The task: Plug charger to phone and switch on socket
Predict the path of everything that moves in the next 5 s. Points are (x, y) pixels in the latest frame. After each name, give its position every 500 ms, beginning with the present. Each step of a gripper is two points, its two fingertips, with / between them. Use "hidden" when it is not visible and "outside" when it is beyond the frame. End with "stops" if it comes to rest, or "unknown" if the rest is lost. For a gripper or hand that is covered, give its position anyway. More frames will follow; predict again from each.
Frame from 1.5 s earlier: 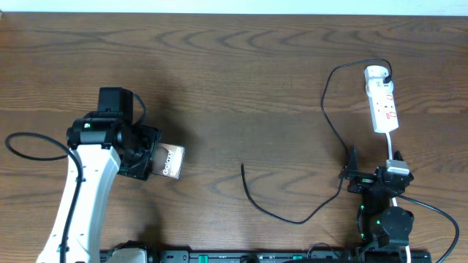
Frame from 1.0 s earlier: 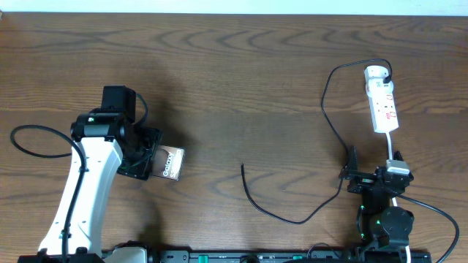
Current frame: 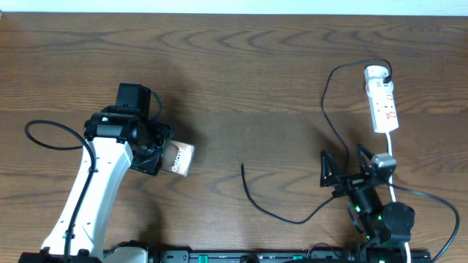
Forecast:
Galaxy smartphone: (163, 153) (164, 154) (165, 154) (165, 154) (172, 153) (178, 152) (182, 151) stops
robot's left gripper: (158, 164)/(168, 139) (158, 164)/(168, 139) (160, 165)/(166, 139) (165, 166)/(168, 139) (173, 166)/(177, 140) (179, 164)/(182, 138) (183, 163)/(185, 137) (188, 165)/(191, 138) stops
robot's right gripper: (324, 151)/(356, 146) (298, 121)/(314, 108) (259, 113)/(266, 118) (215, 127)/(227, 131) (200, 135)/(214, 139) (194, 141)/(209, 143) (191, 145)/(205, 147) (189, 149)/(202, 150) (189, 149)/(201, 150) (188, 152)/(197, 153) (192, 152)/(195, 152)

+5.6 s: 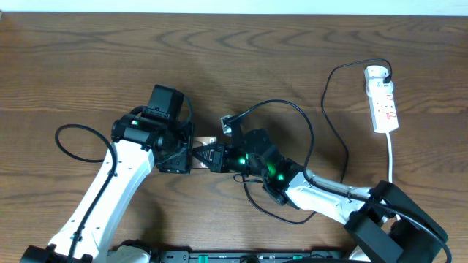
Galaxy smartphone: (185, 153) (193, 143) (202, 134) (215, 121) (217, 106) (218, 98) (219, 96) (220, 94) (220, 91) stops
robot's left gripper: (189, 165)/(192, 138) (190, 168)/(194, 135) (189, 166)/(195, 133) (189, 148)/(196, 114) (192, 126)/(199, 93) (191, 108)/(197, 77) (196, 83)/(207, 59) (200, 81)/(210, 59) (199, 80)/(206, 61) (203, 79)/(207, 63) (205, 75)/(207, 70)
robot's right gripper: (194, 152)/(194, 152) (194, 152)/(194, 152) (204, 142)/(204, 142) (225, 121)/(225, 122) (225, 99)/(225, 100) (223, 97)/(223, 97) (223, 97)/(223, 97) (224, 94)/(224, 95) stops

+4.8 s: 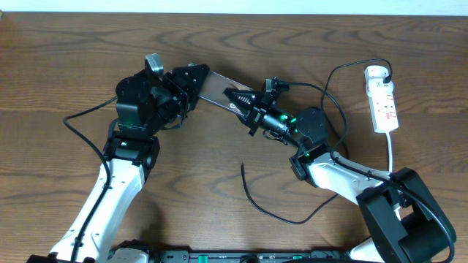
Galaxy smartphone: (218, 90) (217, 89) (216, 89) (215, 89) (215, 89) (184, 86) (163, 104) (163, 112) (163, 110) (160, 109) (156, 108)
robot's left gripper: (205, 77)/(207, 67) (205, 74)/(206, 72) (205, 74)/(205, 73) (206, 74)/(206, 73) (204, 74)/(204, 73) (170, 71)/(170, 70) (154, 85)/(154, 85) (158, 91)/(158, 91) (158, 90)/(158, 90) (158, 90)/(158, 89) (149, 89)/(149, 88)
robot's right gripper: (225, 93)/(225, 94) (224, 93)/(224, 94) (224, 93)/(224, 94) (217, 100)/(216, 104) (220, 90)/(213, 115) (219, 91)/(214, 116) (217, 102)/(222, 117) (224, 115)/(244, 128) (248, 133)/(280, 136) (243, 170)/(274, 168) (242, 174)/(266, 174)

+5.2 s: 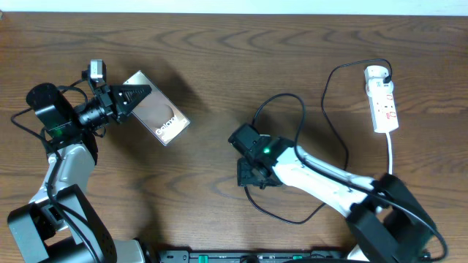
black charger cable: (320, 145) (321, 145) (322, 145) (322, 145) (322, 145) (323, 146) (326, 148) (331, 152) (331, 153) (324, 148) (313, 141)
robot's right gripper: (243, 177)/(264, 178) (244, 178)/(262, 179) (248, 175)/(254, 176) (249, 176)/(251, 176) (246, 173)/(252, 173) (249, 173)/(251, 173) (253, 179)/(253, 179) (270, 201)/(270, 201) (265, 205)/(265, 205) (260, 185)/(260, 185) (228, 164)/(228, 164)

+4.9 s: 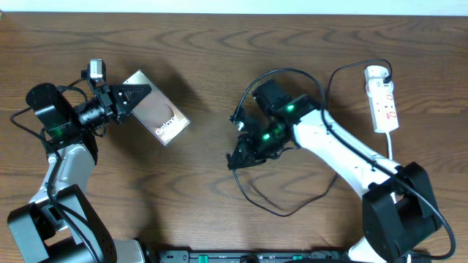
Galaxy smartphone: (154, 107) (156, 107) (176, 111) (194, 115) stops
black charger cable: (314, 142) (307, 137) stops
robot's left gripper: (149, 88)/(148, 88) (150, 89)/(150, 88) (178, 91)/(178, 91) (196, 95)/(195, 95) (200, 96)/(200, 96) stops
robot's right gripper: (230, 166)/(230, 166) (223, 164)/(223, 164) (224, 166)/(224, 166) (223, 165)/(223, 165) (223, 164)/(223, 164) (220, 165)/(220, 165) (219, 166)/(219, 166) (216, 170)/(216, 170) (218, 167)/(218, 167) (218, 166)/(218, 166) (221, 163)/(221, 163)

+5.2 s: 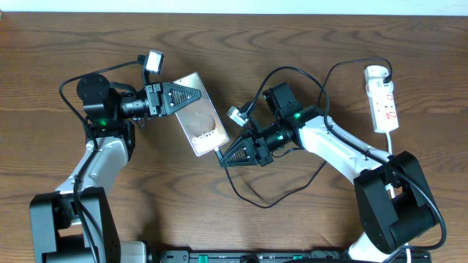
Galaxy smartphone: (197, 114) (200, 115) (200, 113) (200, 113) (201, 114) (202, 115) (177, 112) (153, 112) (163, 137) (169, 161) (169, 170)
black charger cable: (305, 137) (304, 137) (304, 136) (304, 136) (305, 136) (305, 137) (297, 134) (290, 132) (296, 141) (300, 149) (299, 151)
robot's left gripper: (199, 94)/(199, 94) (203, 95)/(203, 95) (202, 94)/(202, 94) (202, 91)/(202, 91) (201, 89)/(201, 89) (205, 95)/(205, 95) (167, 86)/(167, 86) (149, 94)/(148, 94) (159, 127)/(159, 126) (163, 151)/(163, 150) (162, 163)/(163, 162)
robot's right gripper: (221, 162)/(221, 162) (219, 165)/(219, 165) (218, 162)/(218, 162) (221, 156)/(221, 156) (220, 154)/(220, 154) (224, 158)/(216, 146) (224, 157)/(217, 145) (218, 142)/(229, 136) (235, 134)/(259, 134) (247, 112)/(278, 111) (255, 102)/(288, 99)

